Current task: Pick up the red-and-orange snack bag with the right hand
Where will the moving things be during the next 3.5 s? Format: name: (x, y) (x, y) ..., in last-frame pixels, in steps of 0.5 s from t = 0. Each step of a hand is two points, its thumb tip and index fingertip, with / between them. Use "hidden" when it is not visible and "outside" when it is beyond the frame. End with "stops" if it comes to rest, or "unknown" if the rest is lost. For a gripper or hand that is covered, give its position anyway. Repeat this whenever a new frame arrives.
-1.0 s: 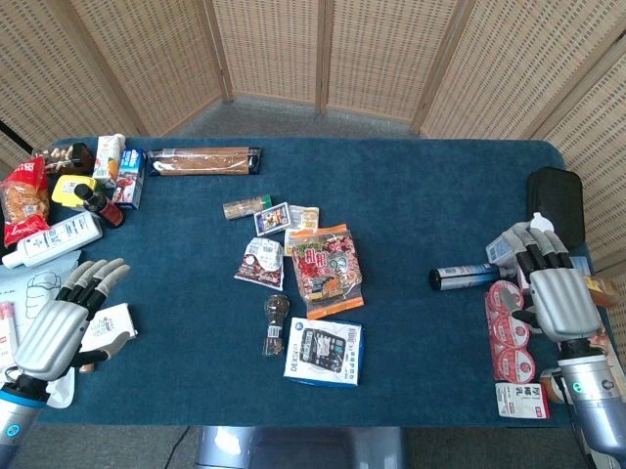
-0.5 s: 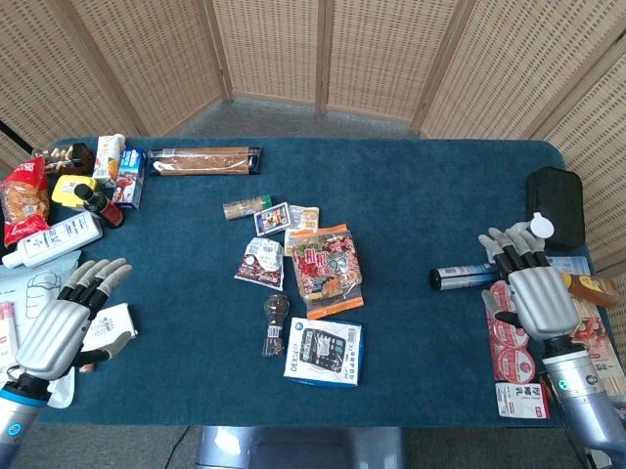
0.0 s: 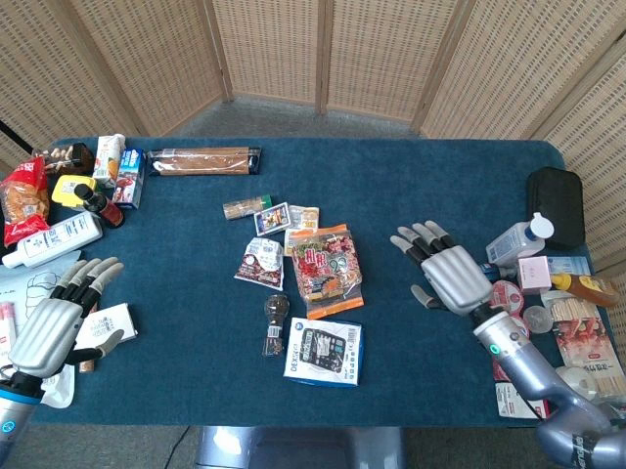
red-and-orange snack bag: (327, 271) (327, 271) (327, 271) (328, 267) (341, 254) (351, 249) (361, 245) (363, 219)
yellow-and-white sachet: (301, 231) (301, 231) (301, 231) (301, 228) (308, 218) (310, 215) stops
left robot hand: (122, 332)/(122, 266) (118, 329)/(119, 264) (113, 328)/(111, 263) (101, 329)/(96, 263) (105, 328)/(100, 262) (108, 329)/(102, 262) stops
right robot hand: (413, 287)/(392, 238) (366, 300)/(338, 248) (339, 302)/(311, 251) (332, 290)/(297, 241) (344, 278)/(314, 230) (354, 274)/(328, 225) (365, 267)/(344, 219) (365, 240)/(347, 191)

